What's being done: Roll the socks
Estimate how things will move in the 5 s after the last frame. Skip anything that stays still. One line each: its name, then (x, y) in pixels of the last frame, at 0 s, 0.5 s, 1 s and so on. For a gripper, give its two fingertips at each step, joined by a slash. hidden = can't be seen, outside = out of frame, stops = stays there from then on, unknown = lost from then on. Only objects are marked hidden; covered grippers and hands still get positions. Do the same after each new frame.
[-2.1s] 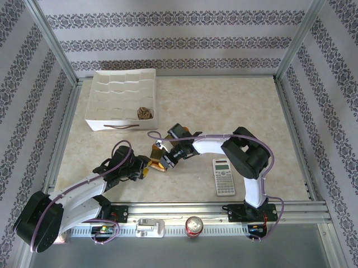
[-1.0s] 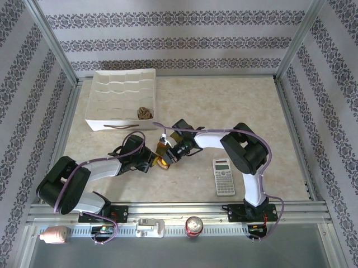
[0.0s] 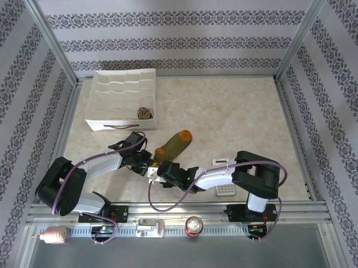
olive and orange socks: (170, 149) (169, 149) (169, 149) (170, 149) (171, 151) (171, 150) (171, 150) (172, 150) (172, 149) (172, 150) (169, 156)
robot's left gripper: (154, 167)/(154, 167) (150, 173)/(155, 163) (149, 168)/(153, 158) (154, 166)/(157, 158) (156, 167)/(156, 167) (154, 170)/(154, 170) (154, 169)/(154, 169) (145, 168)/(150, 156) (153, 166)/(158, 155) (158, 168)/(160, 162) (154, 173)/(154, 173)
robot's right gripper: (161, 174)/(162, 166) (164, 168)/(164, 168) (165, 167)/(165, 167) (166, 166)/(166, 166) (167, 174)/(171, 167) (164, 179)/(164, 168) (161, 170)/(161, 170) (165, 167)/(165, 167) (164, 165)/(164, 165) (165, 167)/(165, 167) (167, 184)/(169, 172)

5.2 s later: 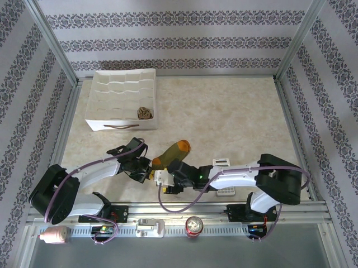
robot's left gripper: (153, 175)/(153, 175) (153, 175)/(153, 175) (145, 178)/(150, 166) (148, 172)/(151, 162) (152, 168)/(155, 160) (155, 169)/(158, 161) (159, 166)/(159, 165) (156, 171)/(156, 170) (155, 170)/(156, 170) (144, 176)/(150, 161) (148, 168)/(152, 158)
robot's right gripper: (164, 187)/(165, 174) (162, 178)/(162, 174) (162, 172)/(162, 172) (161, 168)/(162, 168) (165, 167)/(165, 167) (165, 166)/(165, 166) (166, 169)/(168, 167) (165, 182)/(167, 168) (161, 172)/(161, 169) (164, 168)/(164, 168) (166, 165)/(166, 165)

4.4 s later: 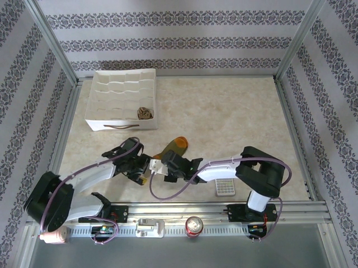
olive and orange socks: (169, 154) (169, 154) (172, 153) (175, 152) (177, 153) (169, 165) (169, 164) (170, 163) (170, 162) (170, 162) (162, 160)
robot's left gripper: (146, 178)/(153, 164) (145, 170)/(150, 159) (155, 168)/(159, 159) (159, 165)/(164, 156) (164, 161)/(164, 161) (155, 174)/(156, 174) (156, 174)/(156, 174) (156, 174)/(156, 173) (148, 178)/(155, 165) (154, 171)/(160, 160) (153, 169)/(154, 168)
robot's right gripper: (162, 169)/(162, 169) (166, 166)/(166, 166) (168, 163)/(168, 163) (170, 162)/(170, 162) (170, 162)/(170, 162) (170, 178)/(174, 167) (163, 182)/(165, 170) (165, 176)/(165, 176) (166, 174)/(166, 173) (165, 172)/(166, 171) (161, 170)/(161, 170)

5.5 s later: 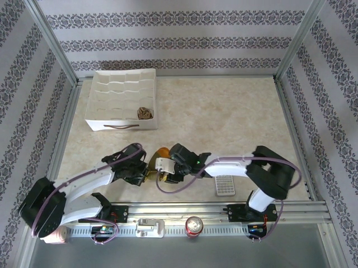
olive and orange socks: (158, 165) (160, 165) (160, 165) (160, 165) (162, 165) (167, 164) (167, 164) (165, 165) (163, 165) (163, 167) (167, 172)
robot's left gripper: (147, 177)/(147, 175) (149, 176)/(150, 175) (149, 176)/(150, 175) (141, 181)/(148, 167) (141, 173)/(148, 161) (151, 172)/(158, 162) (151, 172)/(158, 162) (153, 170)/(159, 160) (157, 168)/(161, 164) (151, 174)/(151, 173) (156, 176)/(156, 174)
robot's right gripper: (165, 178)/(166, 168) (158, 182)/(159, 171) (156, 176)/(156, 174) (157, 175)/(157, 175) (164, 171)/(164, 171) (165, 170)/(165, 170) (165, 170)/(165, 170) (168, 169)/(168, 169) (168, 169)/(168, 169) (161, 173)/(162, 171) (164, 184)/(166, 171)

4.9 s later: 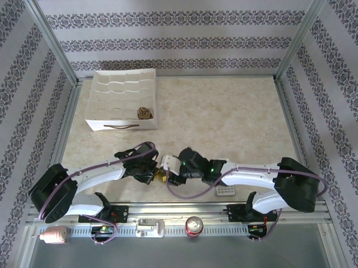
olive and orange socks: (167, 173) (167, 172) (166, 170) (170, 169) (178, 169) (183, 170) (186, 170) (185, 171) (171, 172) (158, 173) (159, 180)
robot's left gripper: (155, 175)/(156, 174) (156, 176)/(156, 174) (153, 176)/(155, 171) (150, 177)/(158, 164) (156, 170)/(165, 159) (164, 170)/(173, 161) (165, 165)/(176, 155) (174, 171)/(183, 164) (178, 166)/(178, 165) (149, 171)/(150, 170) (150, 178)/(151, 177)
robot's right gripper: (164, 177)/(167, 165) (163, 182)/(165, 172) (163, 177)/(163, 177) (170, 176)/(170, 176) (177, 174)/(177, 174) (183, 173)/(183, 173) (185, 173)/(185, 173) (186, 172)/(186, 172) (182, 169)/(182, 169) (155, 171)/(156, 167) (170, 175)/(173, 172)

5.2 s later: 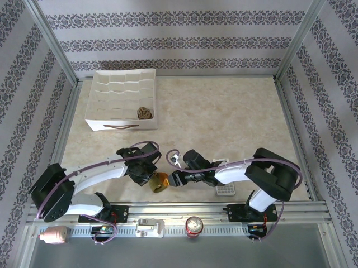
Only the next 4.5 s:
olive and orange socks: (159, 183) (159, 183) (159, 181) (160, 177) (161, 174) (162, 176) (162, 178) stops
robot's left gripper: (149, 178)/(151, 177) (149, 178)/(151, 177) (150, 178)/(151, 177) (152, 175)/(153, 174) (153, 171)/(155, 170) (156, 173)/(157, 172) (154, 175)/(155, 174) (154, 176)/(155, 175) (155, 175)/(156, 174) (158, 174)/(160, 172)
robot's right gripper: (167, 180)/(171, 177) (163, 177)/(167, 176) (163, 181)/(163, 181) (166, 172)/(166, 172) (165, 165)/(165, 165) (163, 169)/(163, 169) (160, 171)/(161, 171) (159, 173)/(163, 172) (159, 178)/(163, 176) (169, 185)/(175, 175)

